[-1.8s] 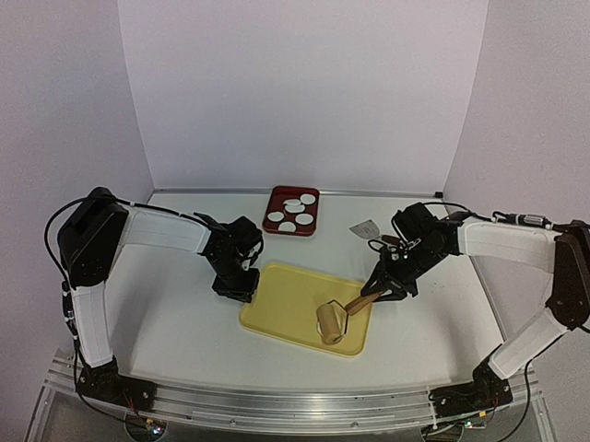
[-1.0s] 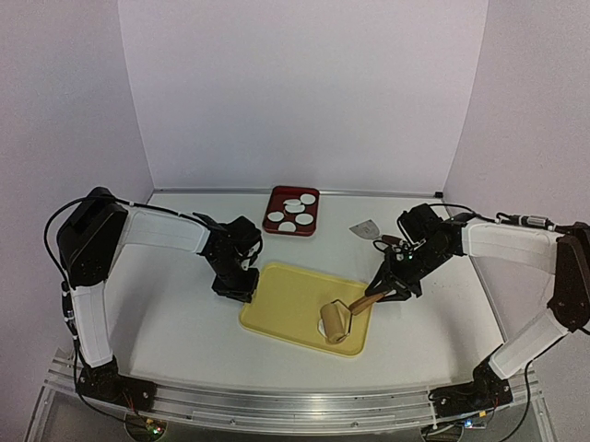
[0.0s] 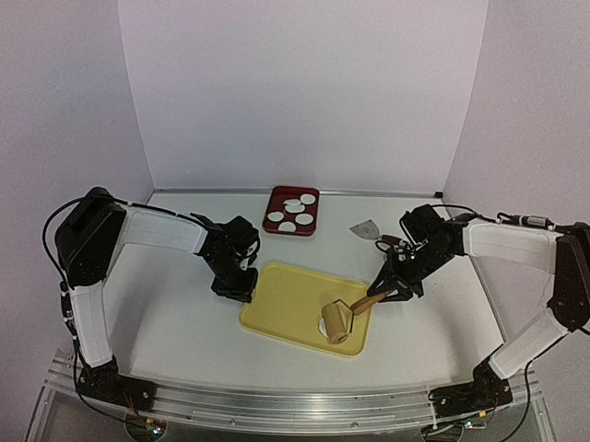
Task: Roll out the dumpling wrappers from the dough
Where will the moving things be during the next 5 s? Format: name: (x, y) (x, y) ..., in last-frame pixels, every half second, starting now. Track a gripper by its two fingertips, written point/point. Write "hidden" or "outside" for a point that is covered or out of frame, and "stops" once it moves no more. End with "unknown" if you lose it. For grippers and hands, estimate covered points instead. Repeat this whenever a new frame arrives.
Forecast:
yellow tray: (305, 308) (301, 306) (300, 302) (298, 296) (294, 292) (295, 293) (296, 293) (297, 294) stops
wooden dough roller: (348, 315) (352, 314) (357, 310) (355, 303) (347, 300) (337, 300) (327, 301) (319, 302) (314, 304) (309, 306) (305, 308)
flattened white dough: (329, 325) (330, 323) (326, 321) (316, 316) (310, 313) (309, 313) (308, 314) (307, 315) (305, 317) stops
left gripper: (252, 297)/(250, 303) (247, 297)/(244, 302) (246, 292)/(243, 297) (248, 280)/(246, 286) (247, 276)/(244, 281) (242, 282)/(238, 287) (236, 287)/(233, 293) stops
right gripper: (367, 295)/(379, 302) (370, 295)/(383, 302) (375, 291)/(387, 298) (373, 282)/(386, 288) (364, 277)/(378, 282) (352, 277)/(366, 281) (340, 277)/(354, 280) (330, 278)/(344, 280) (324, 278)/(338, 281) (317, 280)/(331, 281) (312, 281)/(325, 281)

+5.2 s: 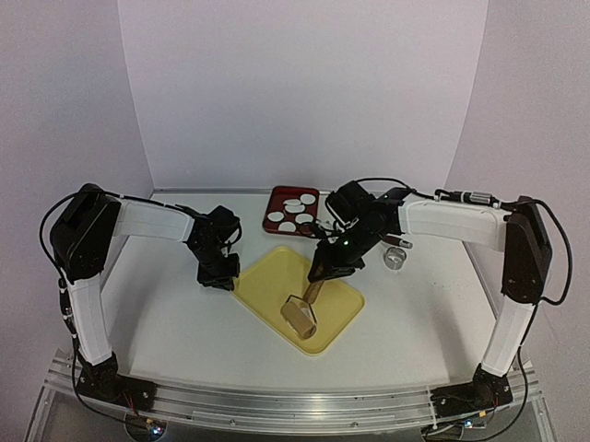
wooden dough roller: (303, 308) (301, 309) (299, 310) (298, 310) (298, 311) (301, 311) (309, 308) (312, 305) (316, 301) (328, 290) (340, 289)
flattened white dough: (301, 319) (301, 319) (300, 319) (299, 319) (299, 319) (299, 319) (301, 318) (302, 316) (303, 315) (297, 314) (287, 314)
left gripper: (234, 285)/(231, 291) (234, 285)/(231, 291) (235, 285)/(232, 290) (235, 285)/(232, 290) (235, 285)/(232, 290) (235, 285)/(232, 290) (235, 284)/(232, 289) (234, 282)/(231, 288) (233, 280)/(230, 286) (231, 277)/(228, 282) (237, 269)/(234, 274)
right gripper: (309, 281)/(323, 282) (306, 281)/(320, 282) (305, 282)/(319, 282) (304, 283)/(318, 283) (306, 285)/(321, 287) (313, 285)/(327, 289) (322, 282)/(336, 285) (326, 280)/(340, 283) (330, 277)/(344, 280) (339, 268)/(354, 271) (348, 266)/(362, 268)

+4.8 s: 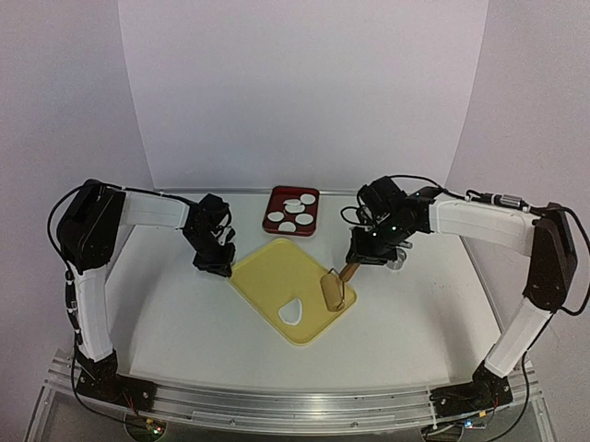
yellow tray: (292, 290) (294, 296) (295, 296) (295, 296) (296, 296) (292, 304) stops
wooden dough roller: (338, 285) (345, 298) (326, 303) (305, 303) (292, 304) (287, 307) (286, 306) (303, 297) (283, 299) (278, 309) (274, 311)
flattened white dough: (290, 312) (281, 319) (282, 319) (282, 319) (282, 319) (273, 324) (271, 324) stops
left gripper: (232, 273)/(230, 278) (246, 261)/(243, 266) (248, 264)/(229, 266) (248, 277)/(232, 281) (249, 285)/(238, 289) (251, 281)/(246, 285) (253, 279)/(249, 283) stops
right gripper: (346, 262)/(360, 264) (351, 275)/(366, 274) (332, 278)/(348, 277) (308, 279)/(324, 278) (294, 281)/(310, 280) (289, 285)/(304, 284) (288, 285)/(302, 284) (306, 274)/(321, 273) (289, 274)/(305, 272) (283, 285)/(298, 283) (278, 287)/(294, 285)

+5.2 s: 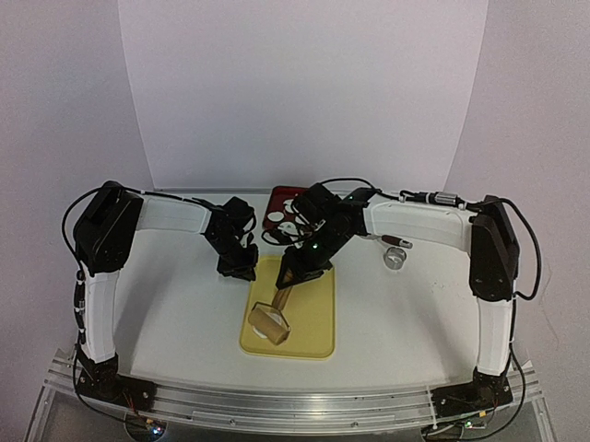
yellow tray: (289, 307) (288, 307) (288, 307) (289, 303) (290, 299) (292, 295) stops
wooden dough roller: (273, 312) (269, 315) (270, 315) (279, 307) (289, 296) (300, 286) (294, 291) (283, 301) (279, 305) (286, 301) (283, 302)
flattened white dough: (266, 325) (265, 325) (265, 325) (268, 323) (272, 320) (276, 316) stops
right gripper: (277, 287)/(292, 285) (273, 290)/(289, 288) (273, 290)/(289, 288) (283, 281)/(299, 281) (296, 271)/(311, 271) (309, 260)/(324, 262) (303, 266)/(318, 268) (291, 276)/(306, 279) (290, 282)/(305, 285) (297, 276)/(312, 278) (294, 277)/(309, 280)

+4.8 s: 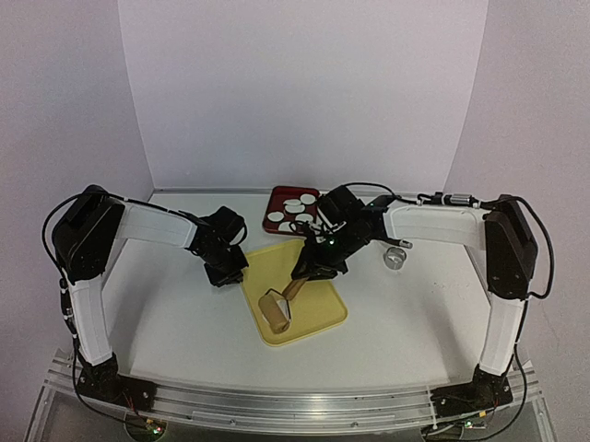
wooden dough roller: (280, 303) (288, 300) (278, 303) (280, 302) (279, 302) (276, 302) (276, 303) (280, 302) (286, 298) (291, 296) (295, 295)
right gripper: (291, 277)/(306, 281) (299, 277)/(313, 280) (288, 277)/(302, 280) (290, 277)/(304, 280) (289, 276)/(303, 279) (286, 277)/(301, 279) (287, 278)/(302, 281) (293, 278)/(308, 282) (300, 275)/(315, 279) (305, 273)/(319, 278) (309, 271)/(323, 277)

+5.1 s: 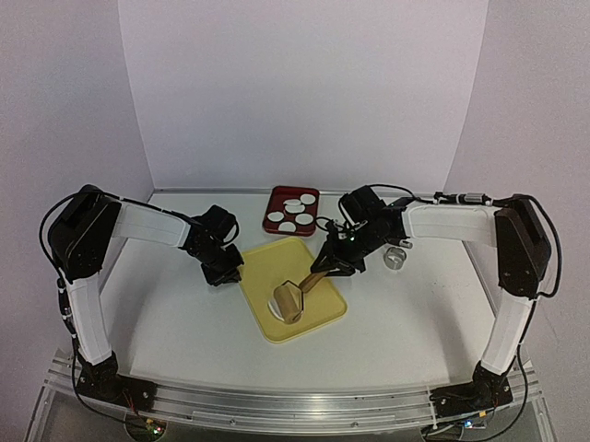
yellow tray: (291, 289) (291, 289) (291, 289) (291, 288) (289, 288) (283, 298) (281, 301) (281, 301) (281, 300) stops
wooden dough roller: (296, 295) (298, 294) (303, 292) (315, 288) (330, 282) (331, 289) (291, 290) (278, 294) (271, 295) (269, 295) (265, 296)
flattened white dough: (281, 308) (284, 307) (287, 306) (285, 304) (273, 303) (260, 307) (255, 307) stops
left gripper: (242, 277)/(238, 282) (242, 277)/(238, 282) (242, 277)/(238, 282) (242, 276)/(238, 280) (250, 266)/(246, 271) (263, 258)/(256, 262) (254, 256)/(234, 259) (233, 296)/(213, 302) (226, 315)/(213, 320) (223, 315)/(219, 320) (224, 316)/(219, 320)
right gripper: (311, 271)/(324, 276) (313, 270)/(328, 275) (320, 269)/(333, 274) (331, 266)/(344, 271) (342, 260)/(356, 263) (342, 264)/(357, 266) (302, 263)/(317, 266) (286, 269)/(301, 270) (279, 269)/(294, 270) (275, 268)/(290, 269) (269, 270)/(284, 270)

